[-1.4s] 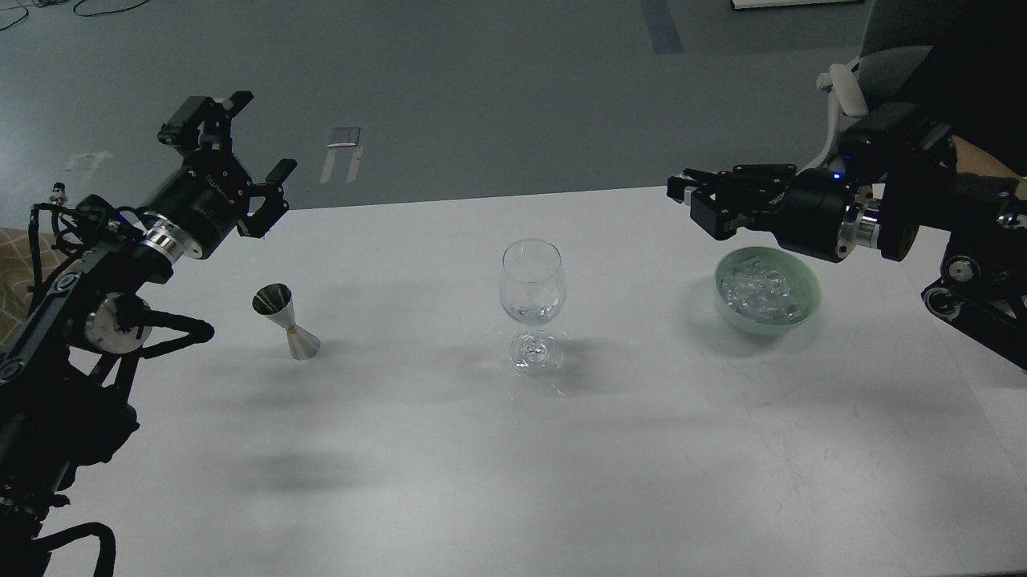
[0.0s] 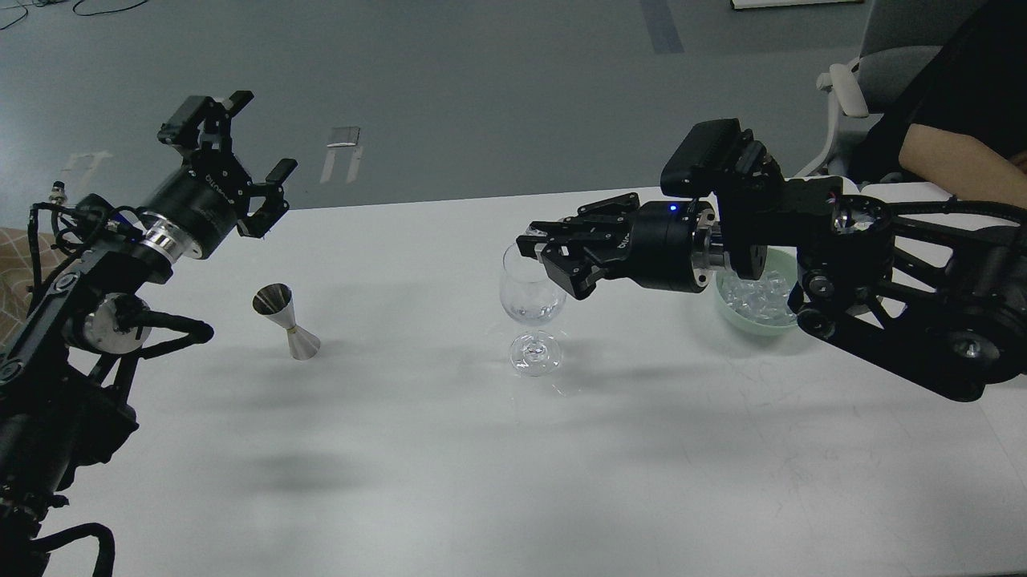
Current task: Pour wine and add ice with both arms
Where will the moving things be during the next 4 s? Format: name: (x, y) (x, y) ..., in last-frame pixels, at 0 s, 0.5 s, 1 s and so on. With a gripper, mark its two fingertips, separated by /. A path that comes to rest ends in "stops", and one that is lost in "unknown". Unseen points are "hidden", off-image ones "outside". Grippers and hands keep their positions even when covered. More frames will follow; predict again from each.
clear ice cube: (538, 247) (532, 259) (526, 263) (530, 296) (531, 306) stops
robot's left gripper: (245, 94)/(288, 156) (243, 98)/(286, 160) (244, 101)/(287, 163) (244, 100)/(287, 162) (243, 98)/(286, 160) (244, 96)/(288, 158) (251, 96)/(296, 158) (234, 70)/(289, 132) (277, 56)/(323, 121)
robot's right gripper: (529, 246)/(529, 246) (521, 266)/(526, 260) (512, 270)/(528, 251) (509, 268)/(530, 244) (568, 14)/(625, 8) outside outside outside/(664, 37) outside/(654, 30)

